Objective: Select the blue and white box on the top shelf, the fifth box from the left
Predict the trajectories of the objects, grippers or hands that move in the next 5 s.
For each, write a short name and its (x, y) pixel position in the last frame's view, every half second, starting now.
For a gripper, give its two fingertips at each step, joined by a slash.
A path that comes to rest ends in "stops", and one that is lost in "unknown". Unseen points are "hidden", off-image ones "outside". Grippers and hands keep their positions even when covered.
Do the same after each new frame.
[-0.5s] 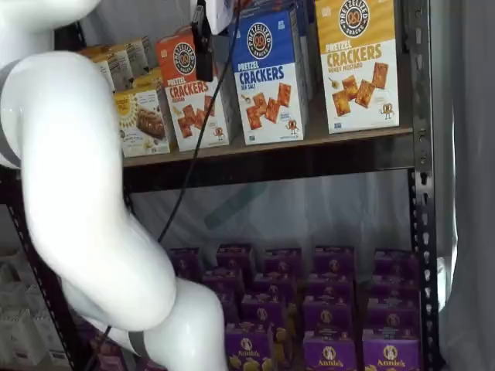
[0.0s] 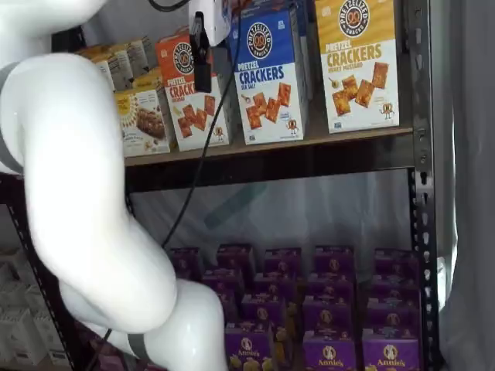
robot gripper: (203, 92)/(217, 86) (201, 66)/(216, 62) (198, 41)/(215, 38) (212, 32)/(228, 31) (229, 33)/(244, 31) (240, 39)/(255, 38) (244, 46)/(258, 43) (247, 50)/(258, 47) (249, 54)/(258, 51) stops

